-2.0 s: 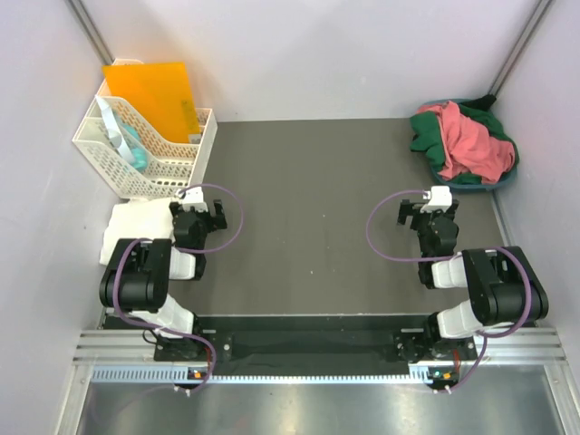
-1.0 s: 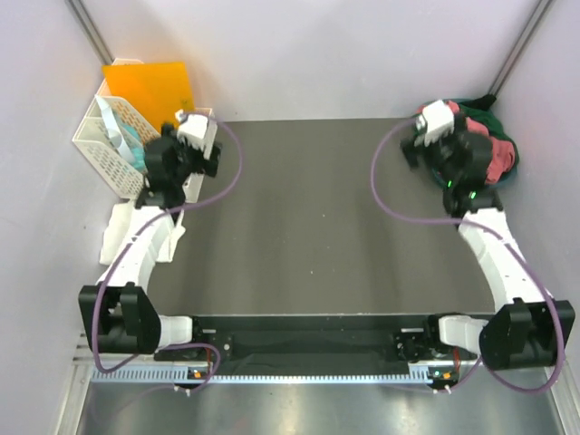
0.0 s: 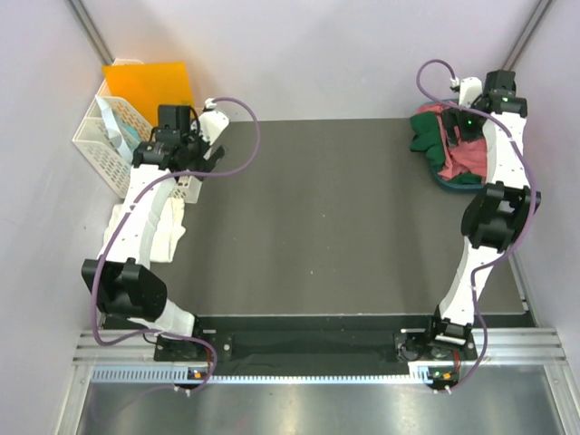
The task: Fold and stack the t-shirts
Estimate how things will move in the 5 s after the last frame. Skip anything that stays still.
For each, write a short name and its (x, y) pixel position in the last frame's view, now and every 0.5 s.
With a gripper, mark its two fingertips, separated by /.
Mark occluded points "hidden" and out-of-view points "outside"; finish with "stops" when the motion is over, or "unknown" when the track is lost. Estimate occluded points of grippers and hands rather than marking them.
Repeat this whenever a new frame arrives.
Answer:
pink t-shirt: (469, 143) (469, 143) (469, 143) (469, 143) (468, 143) (465, 134) (439, 117) (372, 118) (356, 172) (378, 180) (399, 188)
robot's left gripper: (177, 145)/(204, 167) (177, 153)/(203, 175) (175, 152)/(201, 176) (175, 152)/(201, 175) (176, 151)/(202, 174) (201, 143)/(223, 166) (228, 138)/(248, 164) (261, 144)/(279, 170) (265, 158)/(268, 163) (257, 157)/(257, 157) (243, 148)/(257, 166)
robot's right gripper: (446, 146)/(470, 137) (444, 154)/(461, 150) (448, 155)/(468, 148) (462, 164)/(483, 156) (468, 160)/(469, 160) (470, 120)/(470, 120) (465, 42)/(466, 42) outside (378, 76)/(379, 76) (433, 106)/(434, 105) (440, 131)/(458, 115)

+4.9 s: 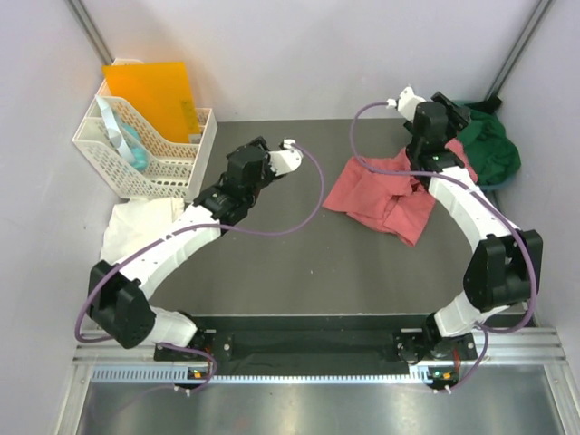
pink t-shirt: (399, 188) (401, 187) (401, 187) (403, 187) (403, 187) (402, 187) (392, 176) (360, 186) (333, 191) (323, 189) (326, 192)
robot's left gripper: (245, 148)/(258, 166) (298, 180)/(306, 203) (355, 207)/(360, 221) (386, 220)/(391, 230) (394, 224)/(399, 232) (392, 226)/(392, 226) (364, 167)/(364, 167) (290, 151)/(290, 151) (256, 141)/(256, 141) (260, 142)/(260, 142) (257, 148)/(257, 148)
robot's right gripper: (447, 127)/(465, 111) (450, 142)/(471, 128) (491, 146)/(515, 138) (504, 145)/(529, 140) (502, 139)/(527, 135) (499, 139)/(520, 136) (468, 141)/(491, 135) (423, 156)/(441, 145) (357, 215)/(363, 198) (342, 227)/(346, 210) (339, 209)/(344, 195)

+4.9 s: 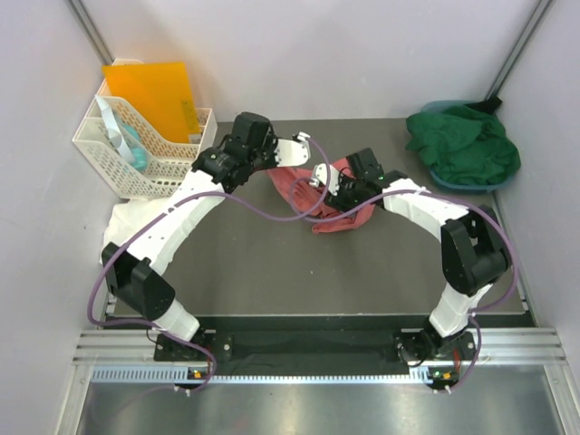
pink t-shirt: (326, 192) (326, 192) (326, 193) (326, 191) (319, 171) (314, 149) (286, 163) stops
robot's left gripper: (258, 149)/(258, 149) (256, 148)/(256, 148) (257, 144)/(257, 144) (254, 143)/(254, 143) (236, 133)/(236, 133) (215, 105)/(215, 105) (202, 103)/(202, 103) (203, 108)/(203, 108) stops
robot's right gripper: (339, 210)/(343, 197) (342, 213)/(346, 199) (344, 216)/(349, 203) (346, 213)/(346, 213) (371, 143)/(372, 143) (390, 125)/(392, 120) (389, 138)/(393, 132) (368, 194)/(373, 183) (372, 190)/(377, 185) (363, 191)/(369, 187) (356, 185)/(357, 184)

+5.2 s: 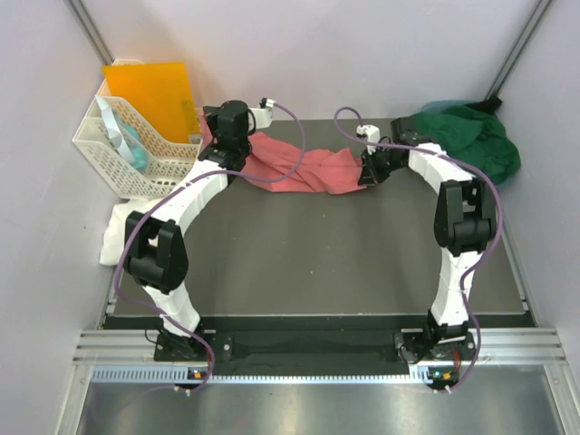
pink t-shirt: (288, 164) (304, 160) (319, 157) (338, 164) (347, 140) (334, 80) (325, 119) (313, 171) (312, 178) (316, 192) (316, 198)
robot's left gripper: (206, 109)/(206, 109) (201, 89)/(201, 89) (182, 63)/(182, 63) (205, 87)/(205, 87) (224, 51)/(224, 51) outside (220, 165)/(220, 165) (226, 191)/(226, 191) (227, 223)/(227, 223) (223, 247)/(223, 247) (216, 261)/(216, 261)
robot's right gripper: (358, 184)/(358, 184) (406, 83)/(407, 82) (488, 40)/(488, 40) outside outside outside (411, 161)/(411, 160) (410, 173)/(410, 173) (407, 213)/(407, 213) (408, 259)/(408, 258) (414, 270)/(414, 270)

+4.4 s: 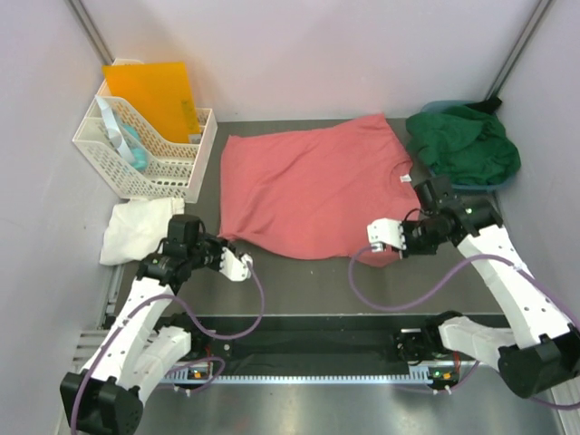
pink t-shirt: (316, 191) (316, 197) (316, 203) stops
robot's left gripper: (224, 241)/(224, 241) (217, 260)/(217, 260) (214, 266)/(212, 271) (214, 245)/(205, 275) (220, 241)/(212, 268) (223, 237)/(215, 264) (221, 230)/(215, 257) (218, 228)/(213, 255) (215, 226)/(211, 253) stops
robot's right gripper: (407, 248)/(407, 247) (413, 270)/(413, 269) (415, 274)/(415, 274) (415, 270)/(410, 253) (417, 234)/(417, 215) (391, 240)/(389, 223) (375, 279)/(374, 266) (369, 284)/(370, 270) (368, 281)/(368, 275) (369, 264)/(369, 264) (369, 246)/(367, 236)

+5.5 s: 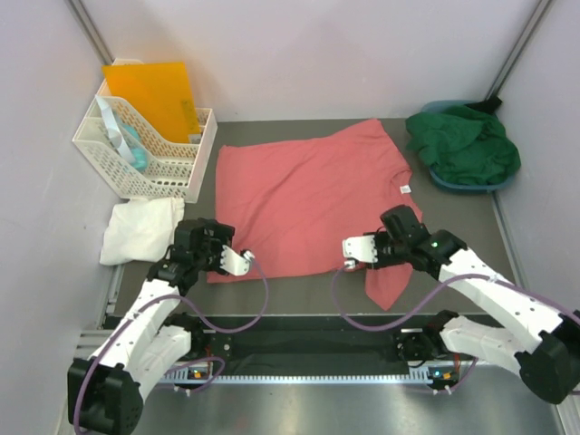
robot's left gripper: (215, 222)/(212, 249) (215, 223)/(212, 249) (216, 221)/(211, 248) (216, 219)/(211, 246) (220, 234)/(214, 261) (227, 243)/(219, 274) (223, 283)/(217, 305) (222, 269)/(218, 290) (220, 281)/(219, 282) (220, 261)/(220, 261) (217, 240)/(217, 240)
robot's right gripper: (383, 253)/(382, 241) (393, 301)/(389, 288) (389, 311)/(383, 298) (383, 303)/(382, 302) (387, 284)/(387, 284) (392, 273)/(392, 272) (391, 269)/(391, 268) (388, 263)/(388, 263) (392, 255)/(392, 254) (401, 234)/(401, 234) (406, 221)/(406, 221)

